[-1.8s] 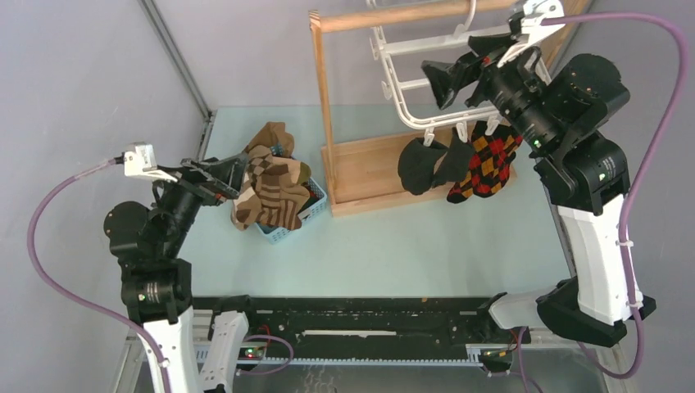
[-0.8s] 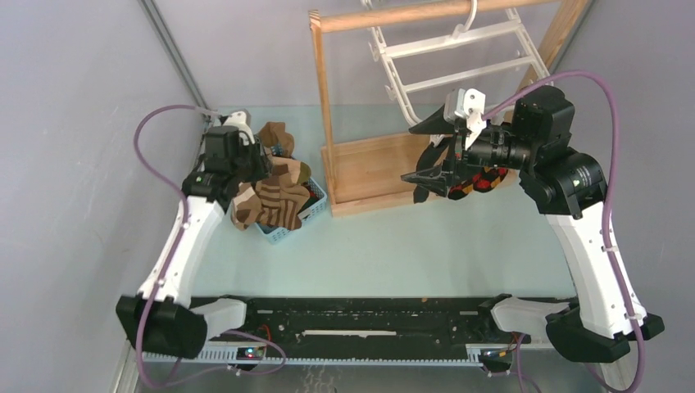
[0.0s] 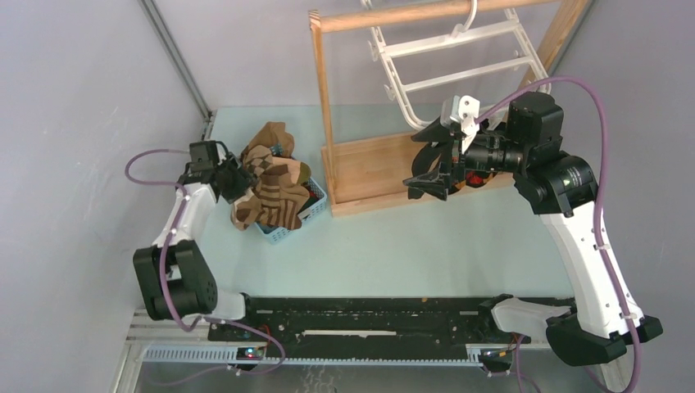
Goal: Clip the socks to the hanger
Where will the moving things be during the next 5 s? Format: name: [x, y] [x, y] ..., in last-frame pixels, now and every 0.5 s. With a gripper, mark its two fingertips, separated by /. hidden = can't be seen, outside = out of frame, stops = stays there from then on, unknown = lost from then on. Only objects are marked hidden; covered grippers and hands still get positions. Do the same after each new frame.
brown striped sock: [264, 187] [264, 187] [264, 180] [268, 167] [290, 166] [340, 185] [360, 185] [352, 166] [356, 173] [363, 187] [368, 193]
robot's left gripper: [244, 193]/[256, 182] [245, 192]/[247, 190] [247, 161]/[247, 161] [255, 137]/[255, 137] [302, 146]/[302, 146] [356, 167]/[356, 167] [348, 161]/[348, 161] [330, 134]/[330, 136] [300, 159]/[317, 175] [310, 188]/[326, 224] [334, 185]/[349, 215]
robot's right gripper: [406, 179]/[413, 139] [409, 177]/[418, 137] [411, 178]/[420, 138] [412, 187]/[418, 143] [409, 206]/[412, 158] [391, 210]/[393, 164] [375, 228]/[375, 189] [369, 216]/[369, 216] [364, 214]/[364, 214] [366, 195]/[366, 195] [368, 187]/[368, 187]

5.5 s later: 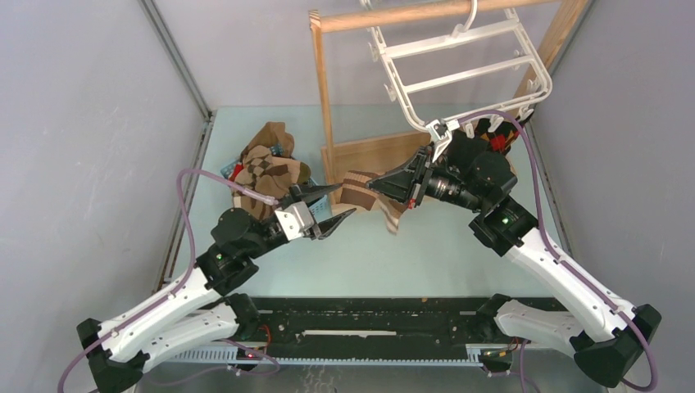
brown striped sock: [372, 198] [375, 205] [375, 203] [371, 197] [369, 195] [370, 196] [374, 200] [365, 207] [345, 216] [330, 222] [335, 222]
robot's left gripper: [345, 185]/[356, 207] [351, 188]/[356, 200] [334, 185]/[346, 205] [340, 186]/[351, 210] [347, 186]/[356, 206] [348, 184]/[359, 209] [351, 192]/[358, 208] [356, 199]/[356, 199] [342, 190]/[342, 190] [359, 198]/[359, 198] [361, 200]/[361, 200]
robot's right gripper: [367, 183]/[367, 183] [368, 182]/[368, 182] [368, 183]/[368, 183] [367, 183]/[367, 183] [366, 183]/[366, 183] [364, 185]/[364, 185] [364, 187]/[364, 187] [365, 188]/[365, 188] [373, 203]/[377, 185] [377, 236]/[377, 195] [366, 216]/[370, 189]

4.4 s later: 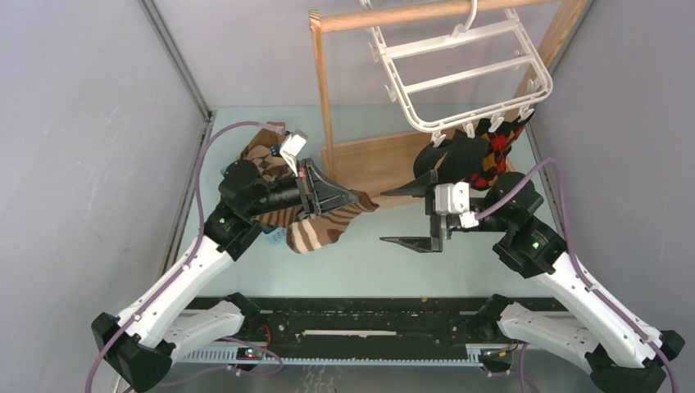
brown striped sock: [329, 223] [334, 222] [348, 223] [374, 225] [375, 227] [377, 227] [377, 225] [376, 225] [371, 224] [357, 219] [344, 213]
robot's left gripper: [359, 197]/[359, 197] [360, 200]/[360, 200] [361, 197]/[361, 197] [341, 183]/[348, 213] [368, 185]/[375, 212] [375, 191]/[377, 202] [375, 191]/[377, 203] [375, 192]/[377, 202] [376, 194]/[376, 194] [352, 192]/[352, 192] [341, 187]/[341, 187]
robot's right gripper: [380, 236]/[380, 196] [365, 220]/[369, 188] [369, 202]/[369, 202] [383, 194]/[383, 194] [388, 196]/[388, 196] [388, 196]/[388, 196] [388, 196]/[388, 196] [387, 195]/[387, 195] [387, 195]/[387, 194] [389, 193]/[395, 177] [383, 162]/[388, 157]

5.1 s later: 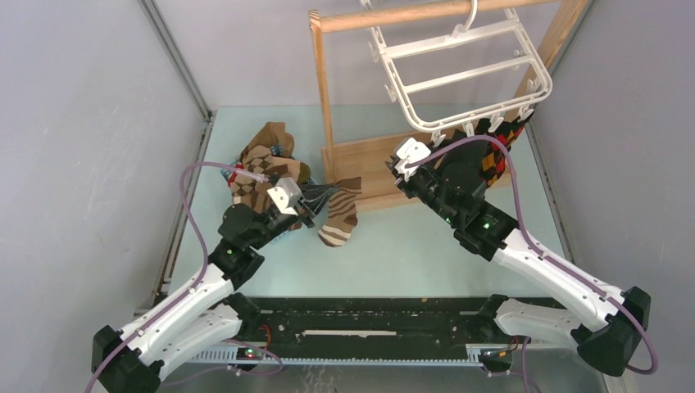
brown striped sock: [341, 212] [343, 214] [350, 218] [352, 219] [358, 211] [366, 204] [385, 191] [395, 162] [406, 168] stops
white clip hanger: [458, 59] [458, 59] [455, 59] [448, 59] [446, 59] stops
robot's left gripper: [338, 185]/[338, 185] [340, 187]/[340, 187] [348, 192]/[348, 192] [350, 194]/[350, 194] [358, 184]/[358, 184] [365, 176]/[365, 176] [387, 160]/[387, 160] [404, 134]/[404, 134] [415, 132]/[415, 132] [418, 132]/[418, 132] [419, 135]/[419, 135]
robot's right gripper: [388, 162]/[391, 158] [426, 155]/[429, 153] [458, 148]/[462, 146] [486, 134]/[490, 132] [507, 123]/[512, 122] [517, 107]/[522, 106] [519, 106]/[529, 105] [506, 124]/[530, 117] [508, 148]/[538, 137] [498, 168]/[530, 150] [451, 203]/[467, 170]

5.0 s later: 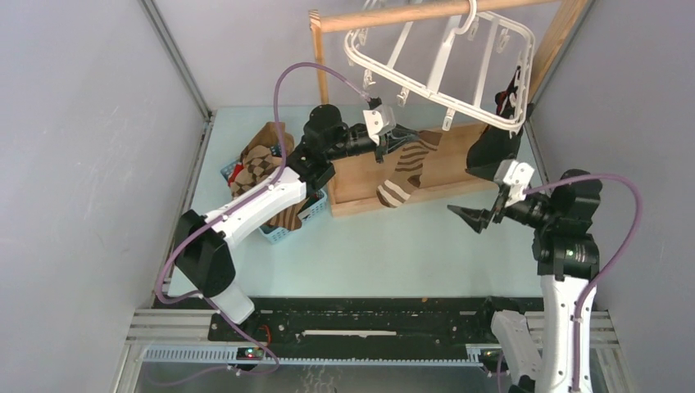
brown striped sock: [407, 169] [404, 177] [407, 196] [411, 194] [415, 201] [438, 201] [446, 204] [437, 210] [445, 203] [426, 183] [432, 177]
robot's left gripper: [419, 135]/[419, 135] [416, 150]/[416, 150] [413, 165]/[413, 165] [417, 166]/[417, 166] [418, 166]/[418, 168] [415, 137]/[424, 171] [429, 151]/[431, 189] [436, 168]/[435, 180] [436, 171]/[436, 171] [427, 139]/[427, 139] [426, 130]/[426, 130]
robot's right gripper: [450, 203]/[467, 170] [439, 185]/[460, 156] [429, 188]/[445, 163] [426, 181]/[432, 170] [432, 173]/[432, 173] [460, 175]/[460, 175] [458, 181]/[458, 181] [447, 181]/[447, 181] [447, 176]/[448, 175] [435, 181]/[445, 161] [432, 165]/[442, 147]

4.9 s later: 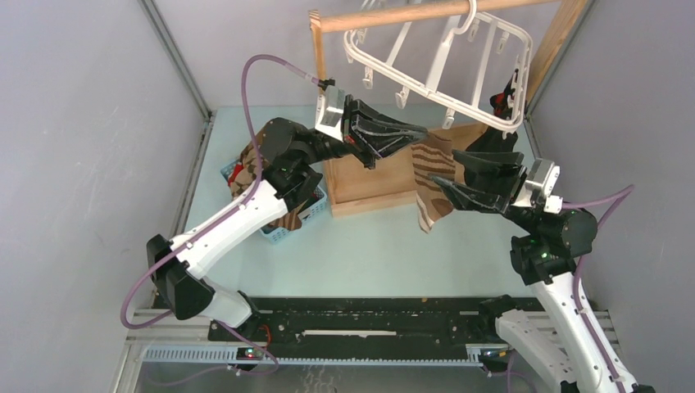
brown striped sock: [433, 177] [429, 176] [438, 185] [460, 203] [464, 205] [469, 200] [468, 201] [466, 201] [464, 198] [447, 191] [445, 183]
robot's left gripper: [426, 131]/[426, 131] [427, 128]/[427, 128] [398, 124]/[403, 160] [413, 126]/[420, 153] [425, 105]/[431, 129] [442, 97]/[444, 119] [452, 103]/[453, 124] [456, 106]/[456, 119] [458, 107]/[457, 111] stops
robot's right gripper: [430, 171]/[442, 148] [435, 149]/[436, 147] [445, 158]/[445, 158] [464, 175]/[464, 175] [470, 176]/[470, 176] [471, 175]/[471, 175] [472, 175]/[472, 175] [471, 175]/[471, 175] [469, 168]/[469, 168] [449, 166]/[449, 166] [449, 156]/[449, 156]

